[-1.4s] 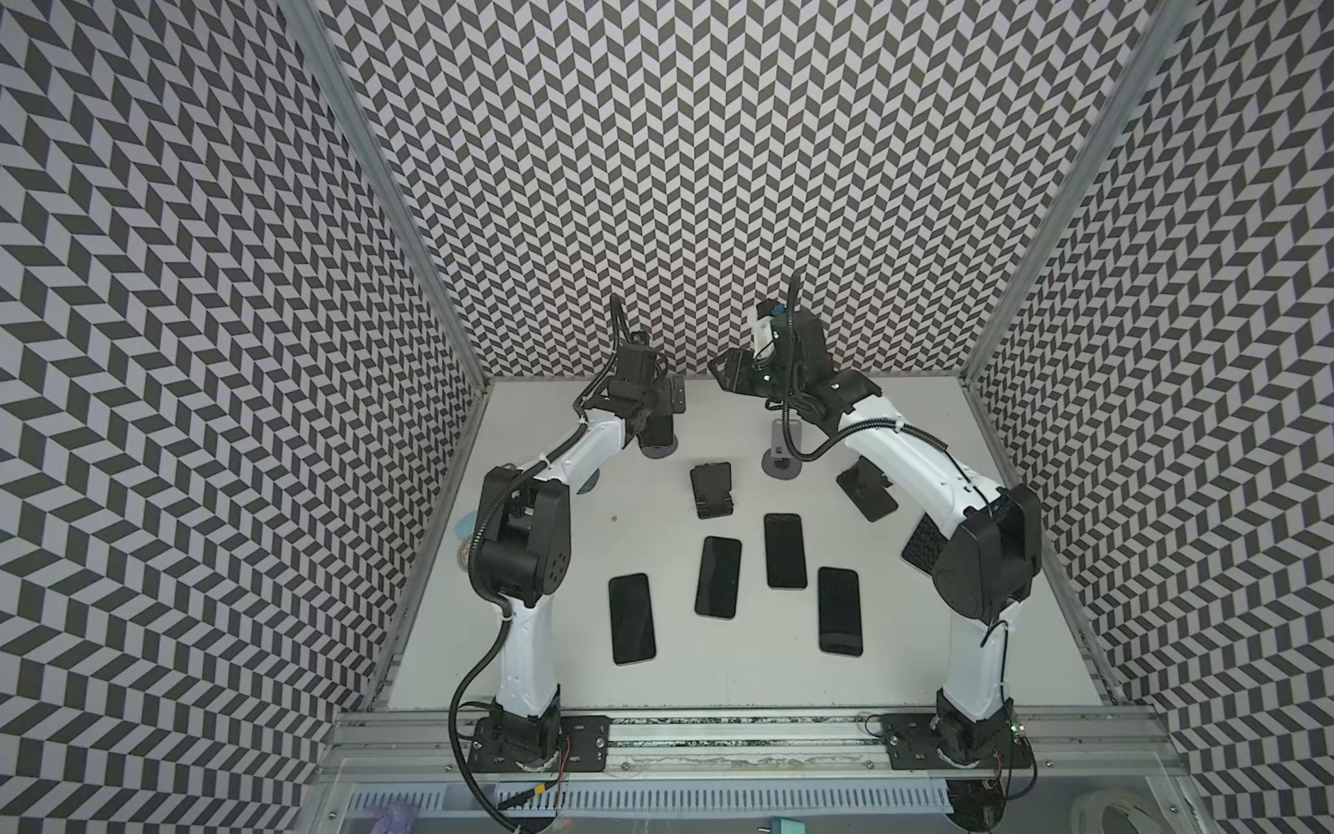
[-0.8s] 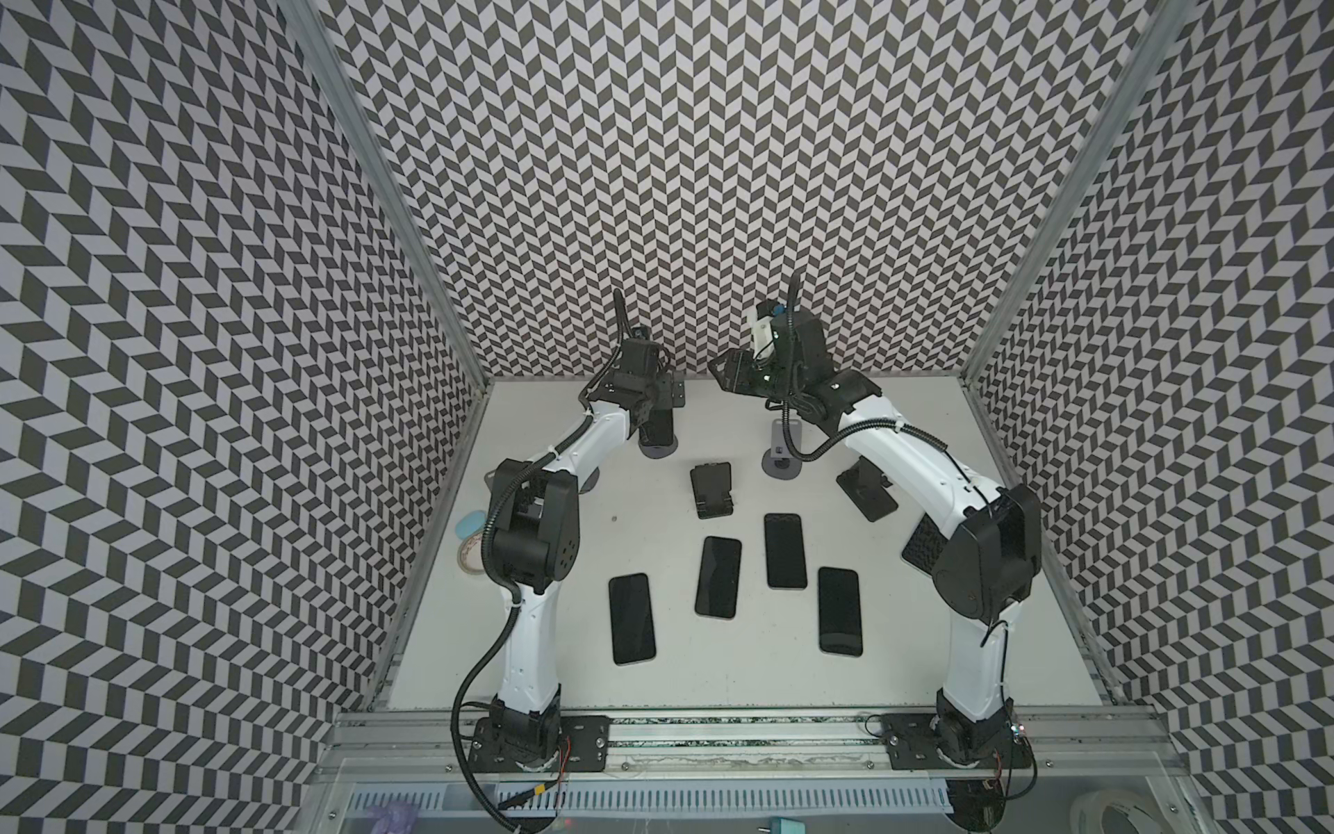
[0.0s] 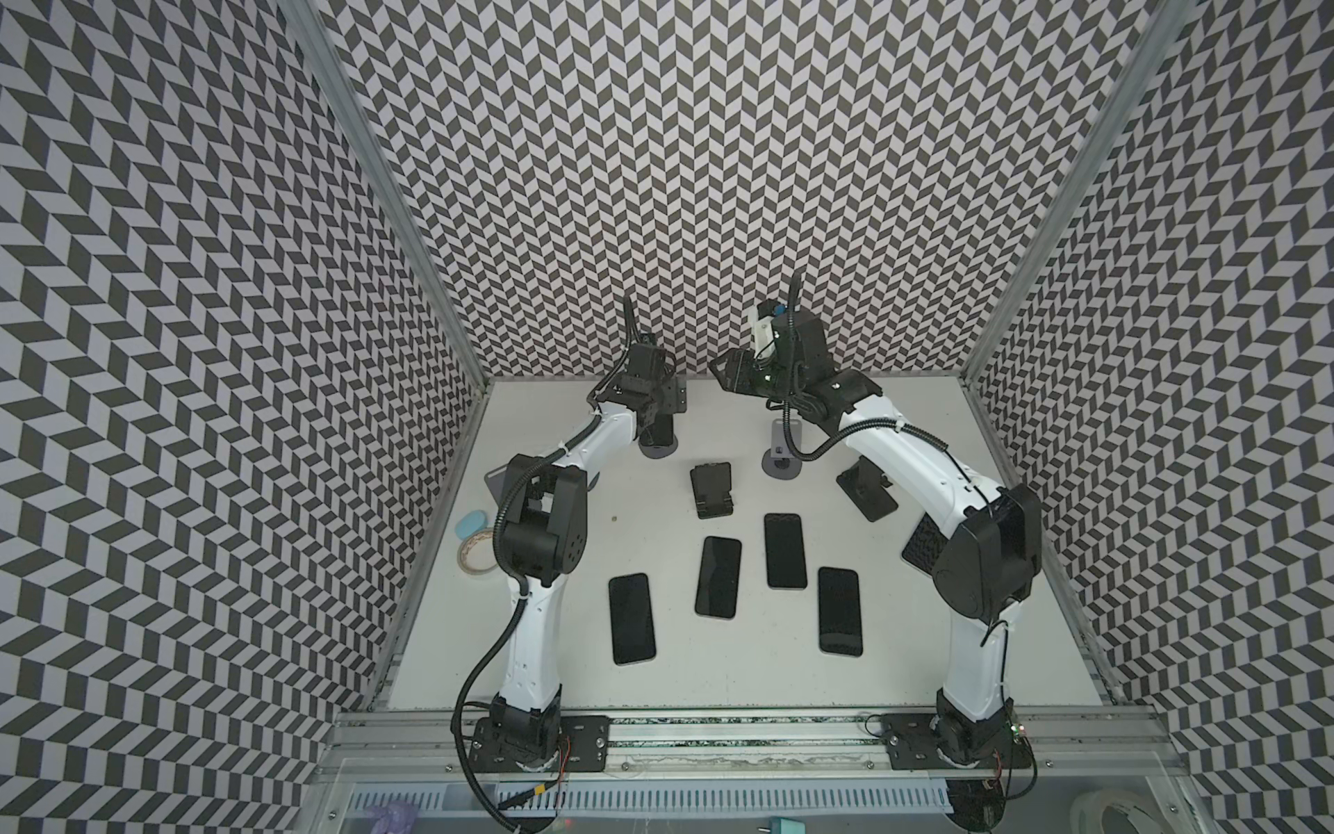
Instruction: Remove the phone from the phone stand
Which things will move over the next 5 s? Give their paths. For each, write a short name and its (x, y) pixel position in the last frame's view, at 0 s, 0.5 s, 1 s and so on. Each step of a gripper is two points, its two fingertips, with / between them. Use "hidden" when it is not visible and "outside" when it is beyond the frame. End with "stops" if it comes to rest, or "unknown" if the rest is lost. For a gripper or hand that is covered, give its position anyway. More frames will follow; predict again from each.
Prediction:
black smartphone: (659, 423) (658, 423) (657, 423) (656, 422) (654, 419) (644, 400) (642, 430) (642, 465) (642, 500) (640, 513) (640, 521)
left gripper: (684, 409)/(640, 409) (680, 409)/(640, 409) (677, 409)/(640, 409) (675, 407)/(639, 407) (673, 404)/(638, 404) (663, 384)/(625, 384) (663, 413)/(621, 413) (664, 447)/(621, 448) (665, 482)/(621, 484) (663, 494)/(619, 496) (663, 502)/(619, 505)
right gripper: (711, 369)/(715, 359) (710, 368)/(715, 358) (709, 367)/(715, 357) (709, 366)/(716, 355) (711, 363)/(717, 352) (711, 363)/(717, 352) (707, 404)/(713, 394) (698, 437)/(706, 426) (690, 469)/(698, 459) (682, 480)/(690, 469) (680, 498)/(688, 486)

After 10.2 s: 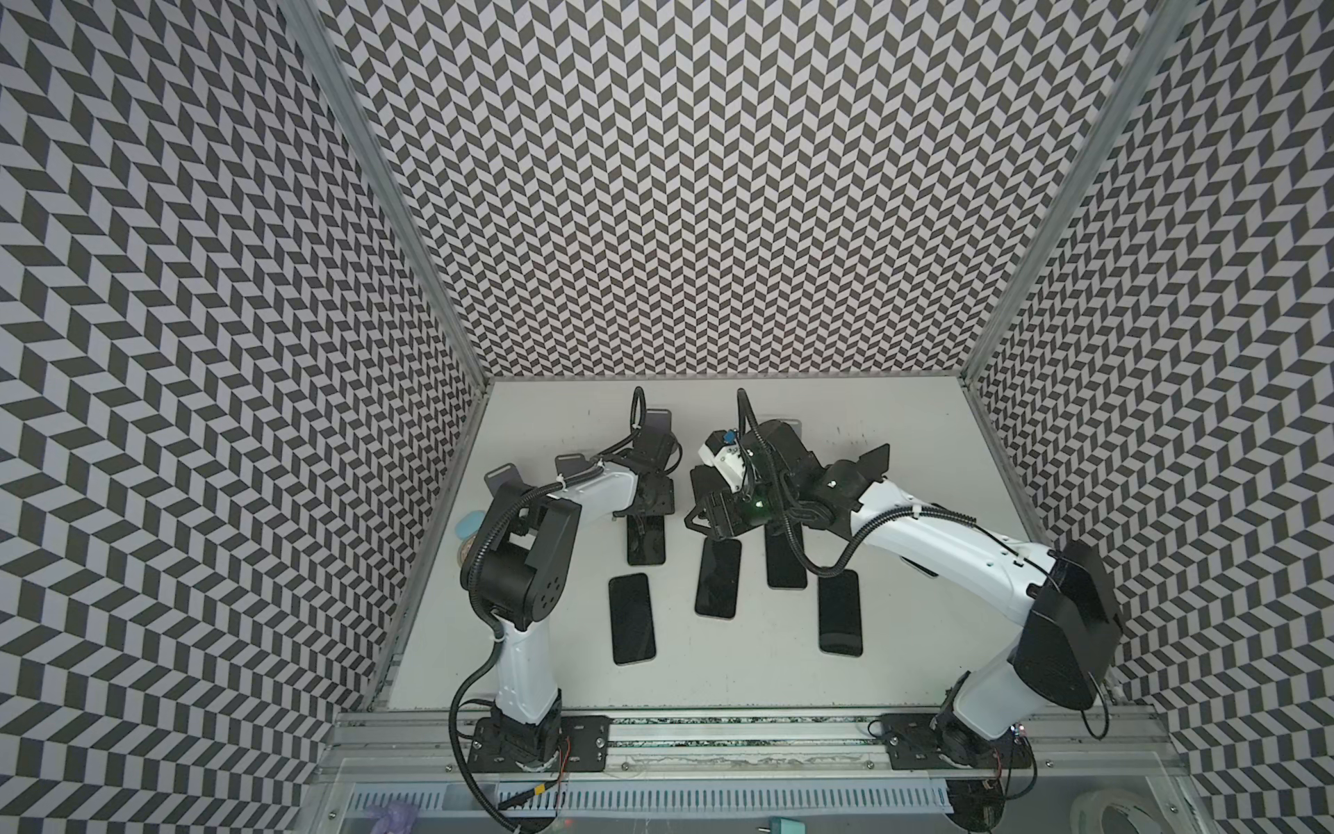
left gripper: (667, 513)/(623, 513) (667, 513)/(623, 513) (667, 513)/(623, 513) (668, 512)/(623, 512) (669, 511)/(623, 511) (670, 510)/(622, 510) (673, 508)/(620, 509) (675, 507)/(617, 509) (660, 503)/(605, 507) (602, 496)/(551, 498) (580, 494)/(528, 496)
right gripper: (686, 523)/(692, 511) (687, 525)/(693, 513) (688, 527)/(694, 515) (688, 527)/(694, 514) (688, 526)/(694, 513) (688, 525)/(694, 513) (688, 525)/(694, 513) (688, 523)/(694, 511) (695, 503)/(701, 489) (823, 490)/(843, 470) (876, 505)/(903, 487)

